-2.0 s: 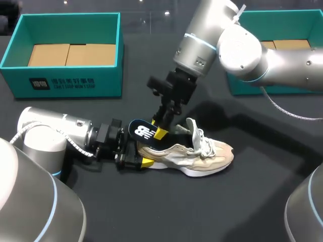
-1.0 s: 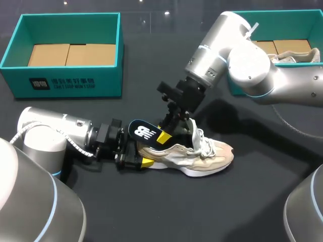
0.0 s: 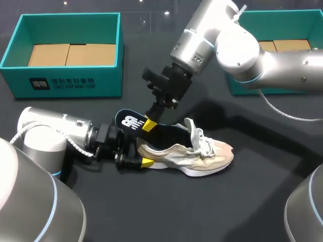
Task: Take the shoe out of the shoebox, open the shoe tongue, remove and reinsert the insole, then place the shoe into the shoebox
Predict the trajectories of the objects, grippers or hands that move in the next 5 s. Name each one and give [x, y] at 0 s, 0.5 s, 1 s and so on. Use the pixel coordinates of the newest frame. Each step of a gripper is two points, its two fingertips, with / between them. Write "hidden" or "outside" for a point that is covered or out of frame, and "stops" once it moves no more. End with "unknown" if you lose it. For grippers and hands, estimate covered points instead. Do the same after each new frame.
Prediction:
black and blue insole: [155, 131] [149, 126] [142, 117] [142, 110] [155, 105] [173, 99] [190, 100] [212, 94] [227, 91] [240, 94] [241, 101]
robot's right gripper: [146, 133]/[145, 132] [141, 128]/[141, 127] [124, 111]/[123, 110] [132, 113]/[131, 112] [146, 93]/[145, 93] [155, 93]/[155, 92] [179, 89]/[178, 89] [197, 80]/[196, 79] [214, 80]/[214, 79] [233, 77]/[233, 77] [232, 88]/[232, 87]

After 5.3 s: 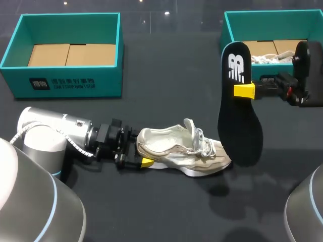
robot's left gripper: [156, 142]/[154, 162] [156, 142]/[154, 162] [156, 142]/[152, 163] [148, 143]/[146, 164] [139, 142]/[134, 164] [139, 141]/[136, 164] [139, 137]/[142, 160] [144, 134]/[145, 158] [149, 133]/[150, 157] [156, 126]/[155, 150] [162, 116]/[162, 139]

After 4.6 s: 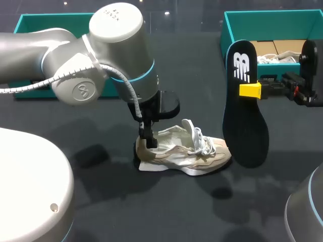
beige and white sneaker: [182, 152] [182, 152] [182, 152] [182, 152] [182, 151] [182, 146] [176, 147] [171, 144] [168, 144] [165, 146] [166, 147]
robot's left gripper: [156, 124]/[155, 148] [164, 117]/[164, 140] [170, 124]/[172, 146] [172, 132]/[173, 146] [174, 140]/[174, 141] [176, 135]/[175, 136] [169, 132]/[169, 133] [169, 130]/[168, 131] [167, 130]/[166, 130] [169, 131]/[168, 131] [174, 136]/[173, 136]

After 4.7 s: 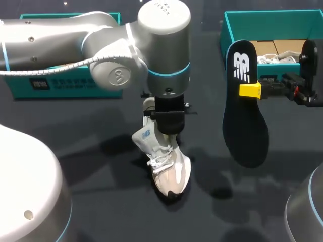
beige and white sneaker: [165, 146] [167, 148] [170, 150] stops
black and blue insole: [245, 107] [245, 107] [245, 107] [245, 107] [245, 107] [245, 107] [245, 107] [245, 107] [242, 94] [239, 79] [234, 68]
robot's left gripper: [171, 134]/[170, 134] [175, 137]/[174, 137] [179, 140]/[178, 140] [187, 142]/[180, 142] [203, 124]/[177, 126] [196, 93]/[170, 100] [188, 91]/[164, 100] [190, 67]/[172, 82] [188, 60]/[175, 79] [181, 43]/[175, 67] [181, 46]/[174, 70]
robot's right gripper: [239, 90]/[238, 89] [239, 90]/[238, 89] [239, 90]/[238, 89] [239, 90]/[238, 89] [239, 90]/[238, 89] [239, 90]/[238, 89] [239, 90]/[238, 89] [239, 90]/[238, 89] [239, 88]/[239, 88] [237, 60]/[236, 60] [230, 49]/[230, 49]

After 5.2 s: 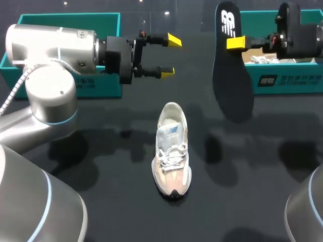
black and blue insole: [232, 65] [224, 62] [221, 63] [213, 60] [205, 59] [200, 59] [200, 59] [198, 58] [193, 58] [188, 58] [180, 56]
robot's left gripper: [180, 46]/[174, 70] [180, 46]/[174, 70] [182, 44]/[178, 69] [186, 45]/[182, 70] [192, 43]/[187, 69] [193, 46]/[189, 68] [199, 51]/[197, 62] [199, 52]/[198, 58] [201, 53]/[201, 54] [193, 55]/[193, 57] [178, 56]/[178, 58]
robot's right gripper: [227, 44]/[227, 45] [217, 41]/[217, 42] [215, 41]/[215, 42] [210, 40]/[210, 41] [198, 37]/[198, 38] [193, 40]/[193, 41] [193, 40]/[193, 41] [193, 39]/[193, 41] [194, 39]/[194, 40] [202, 34]/[200, 50] [215, 37]/[212, 59]

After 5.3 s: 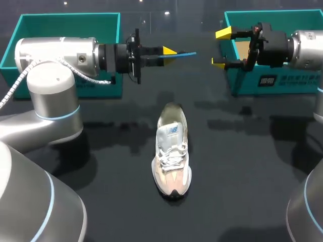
black and blue insole: [176, 55] [160, 39] [165, 42] [166, 45] [166, 49] [166, 58] [167, 66] [170, 74] [173, 76] stops
robot's left gripper: [176, 55]/[176, 57] [161, 46]/[161, 48] [163, 47]/[164, 48] [170, 51]/[171, 51] [168, 44]/[168, 44] [167, 51]/[167, 50] [168, 57]/[168, 55] [170, 64]/[171, 63] [173, 66]/[173, 65] stops
robot's right gripper: [215, 37]/[212, 59] [215, 37]/[212, 59] [215, 37]/[212, 59] [215, 37]/[212, 59] [215, 37]/[212, 59] [215, 37]/[212, 59] [215, 37]/[212, 59] [215, 37]/[212, 59] [216, 36]/[219, 58] [204, 22]/[219, 44] [182, 16]/[206, 34]

